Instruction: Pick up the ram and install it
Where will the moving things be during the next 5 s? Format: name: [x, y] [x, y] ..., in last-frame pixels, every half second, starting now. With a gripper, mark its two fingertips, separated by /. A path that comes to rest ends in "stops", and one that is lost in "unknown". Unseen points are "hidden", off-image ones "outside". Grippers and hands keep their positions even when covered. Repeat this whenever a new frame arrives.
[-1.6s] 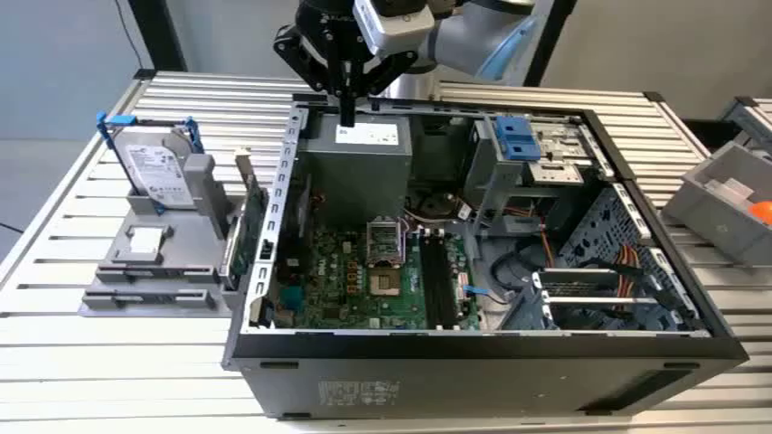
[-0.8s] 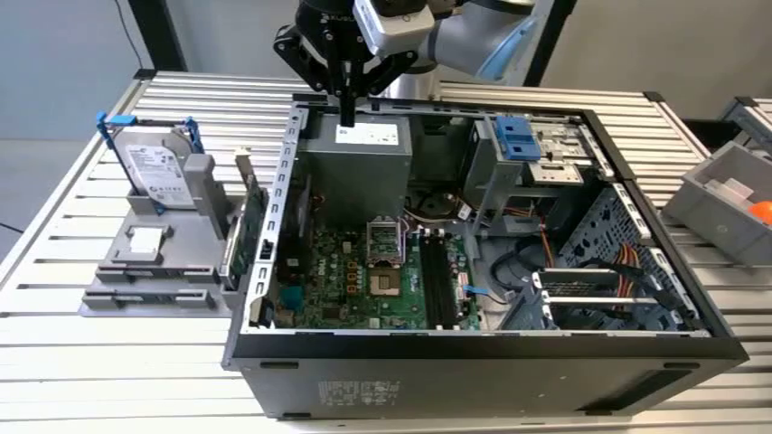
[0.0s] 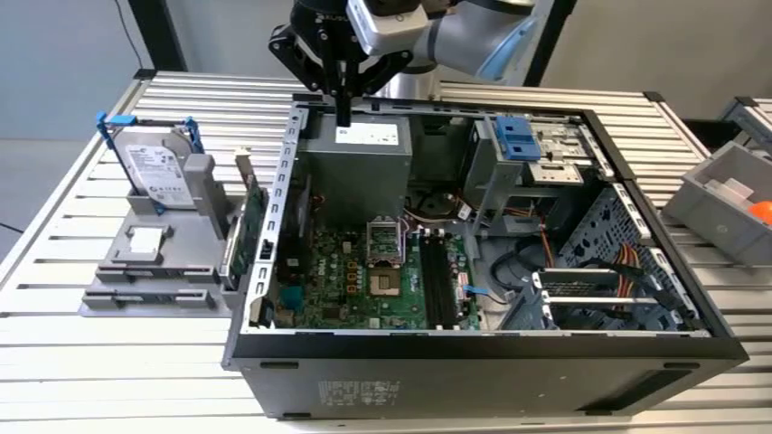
gripper: [346, 121]/[346, 121] [341, 121]/[341, 121] [335, 121]/[335, 121] [330, 121]/[330, 121] [325, 121]/[325, 121] [319, 120]/[319, 120] [313, 120]/[313, 120] [307, 120]/[307, 120] [300, 120]/[300, 120] [289, 119]/[289, 119] [279, 119]/[279, 119]

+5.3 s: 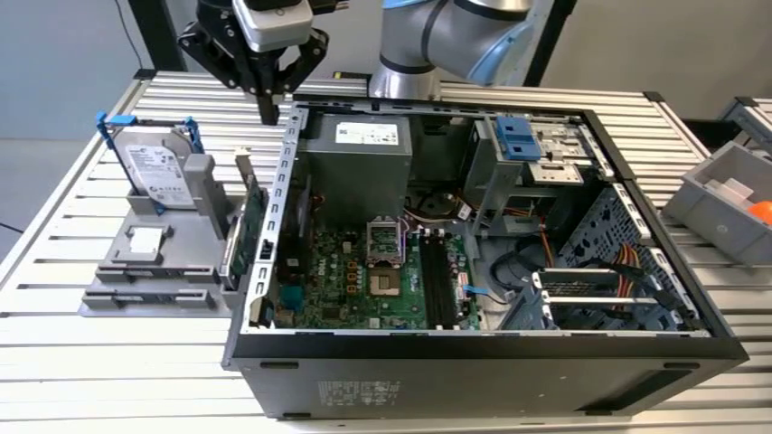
gripper: [273, 119]/[273, 119] [264, 118]/[264, 118] [255, 118]/[255, 118] [246, 118]/[246, 118] [236, 118]/[236, 118] [228, 117]/[228, 117] [219, 117]/[219, 117] [210, 117]/[210, 117] [201, 116]/[201, 116] [191, 116]/[191, 116] [182, 116]/[182, 116]

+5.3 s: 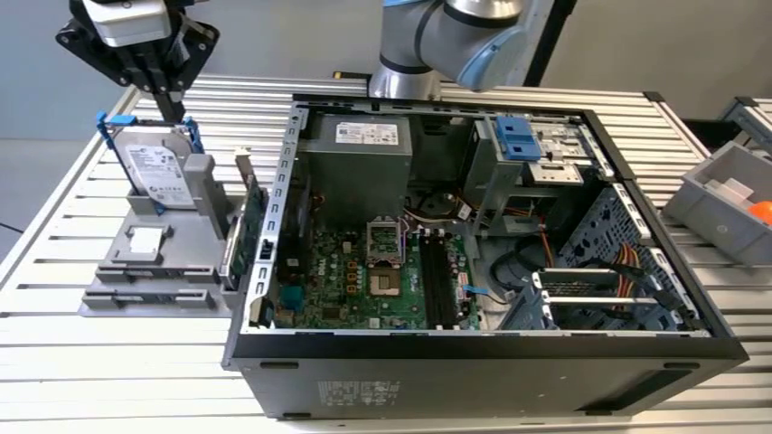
gripper: [177, 116]/[177, 116] [169, 116]/[169, 116] [159, 115]/[159, 115] [146, 115]/[146, 115] [137, 115]/[137, 115] [129, 115]/[129, 115] [125, 115]/[125, 115] [124, 115]/[124, 115] [121, 121]/[121, 121] [116, 129]/[116, 129] [111, 136]/[111, 136]

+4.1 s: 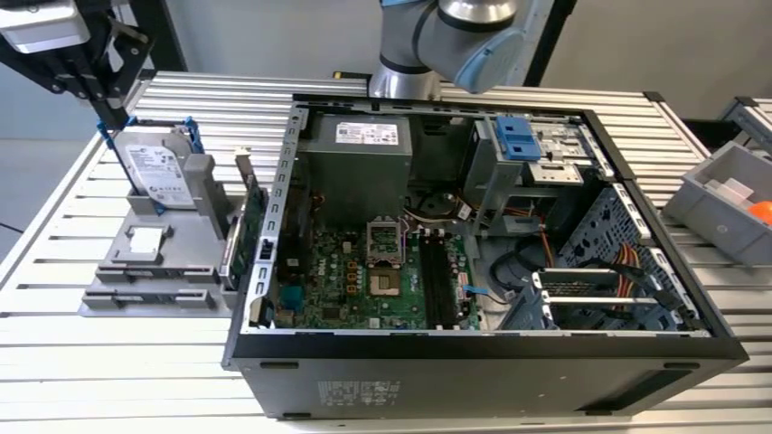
gripper: [120, 123]/[120, 123] [115, 131]/[115, 131] [110, 138]/[110, 138] [106, 145]/[106, 145] [102, 152]/[102, 152] [99, 156]/[99, 156] stops

